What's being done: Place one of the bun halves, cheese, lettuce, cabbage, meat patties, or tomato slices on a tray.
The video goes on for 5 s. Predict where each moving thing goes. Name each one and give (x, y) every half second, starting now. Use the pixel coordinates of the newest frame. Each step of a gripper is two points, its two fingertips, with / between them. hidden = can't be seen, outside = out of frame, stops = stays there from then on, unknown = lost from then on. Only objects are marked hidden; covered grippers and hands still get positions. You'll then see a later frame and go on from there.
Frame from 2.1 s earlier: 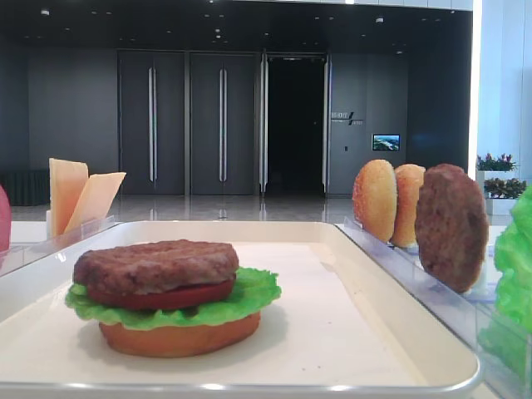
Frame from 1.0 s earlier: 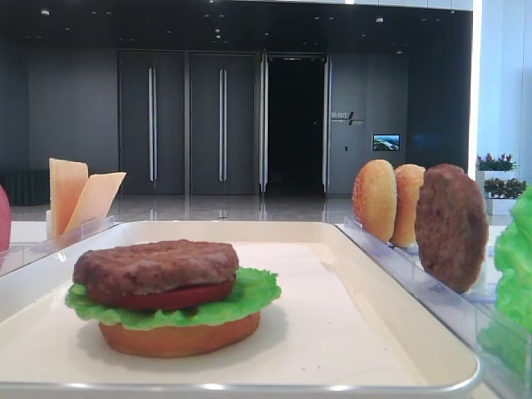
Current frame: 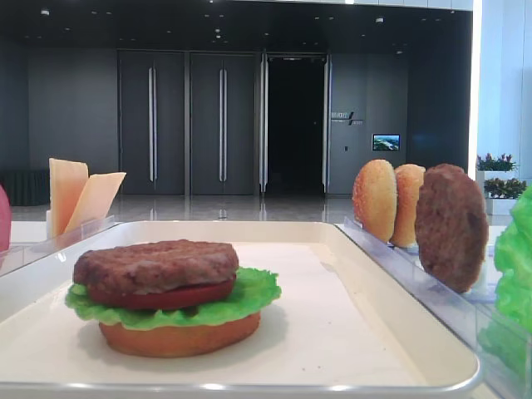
robot's left gripper: outside outside outside outside outside outside outside outside outside/(33, 111) (48, 104)/(110, 107) (59, 104)/(121, 107)

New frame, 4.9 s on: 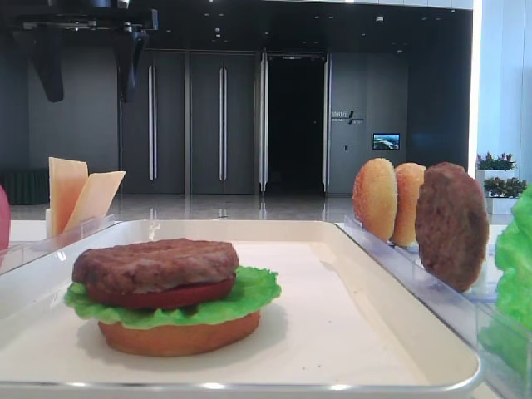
robot's left gripper: (59, 104)/(122, 106) (62, 141)/(124, 145) (76, 162)/(137, 163) (82, 169)/(142, 170) (84, 179)/(143, 180) (83, 190)/(141, 192) (87, 191)/(136, 193) (89, 190)/(130, 193) (94, 190)/(118, 192) (100, 191)/(102, 192) (98, 192)/(100, 192)

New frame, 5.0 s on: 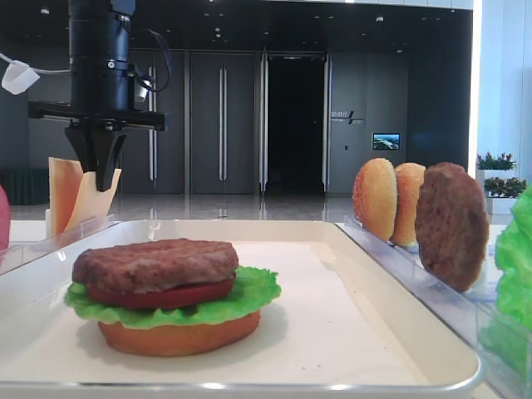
yellow cheese slice: (91, 207) (92, 177) (107, 130) (108, 103) (103, 82) (76, 63) (13, 42) hidden hidden (15, 43) (111, 7)
robot's left gripper: (98, 192)/(100, 192) (96, 164)/(98, 164) (111, 107)/(112, 107) (114, 97)/(115, 97) (104, 68)/(106, 68) (81, 44)/(83, 44) (1, 23)/(3, 23) outside outside outside outside

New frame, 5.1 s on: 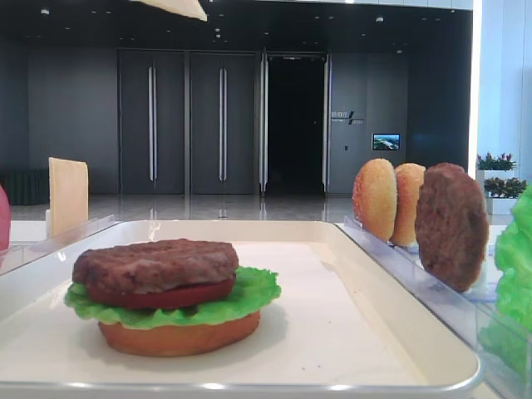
yellow cheese slice: (129, 0) (134, 10) (148, 60) (155, 101) (152, 132) (154, 138) (155, 147) (162, 156) (175, 154) (177, 167) (179, 179)
robot's left gripper: outside outside (138, 40)/(141, 37) (151, 77)/(154, 74) (149, 104)/(151, 101) (149, 114)/(151, 111) (152, 114)/(154, 111) (158, 130)/(160, 127) (182, 134)/(184, 132) (186, 136)/(189, 133) (177, 147)/(179, 144)

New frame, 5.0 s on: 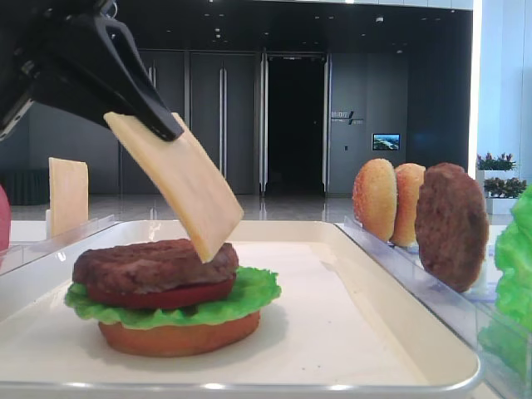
yellow cheese slice: (179, 180) (174, 186) (170, 192) (158, 205) (144, 220) (129, 235) (129, 247) stops
robot's left gripper: (175, 148)/(178, 146) (170, 164)/(172, 161) (169, 165)/(174, 159) (146, 188)/(189, 144) (109, 218)/(182, 152) (87, 233)/(175, 161) (42, 256)/(141, 192) (32, 222)/(129, 164) (61, 76)/(135, 40) (31, 53)/(104, 31) outside

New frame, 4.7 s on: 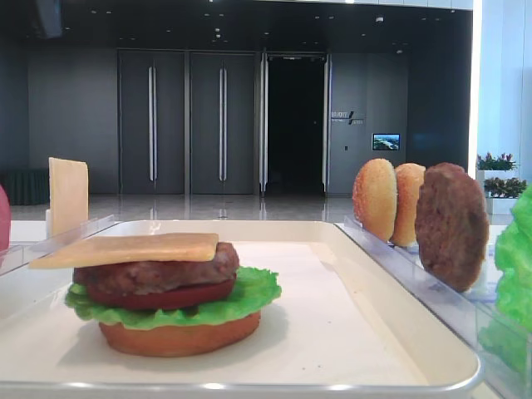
robot's left gripper: outside/(42, 48) outside outside outside outside outside outside outside outside outside outside

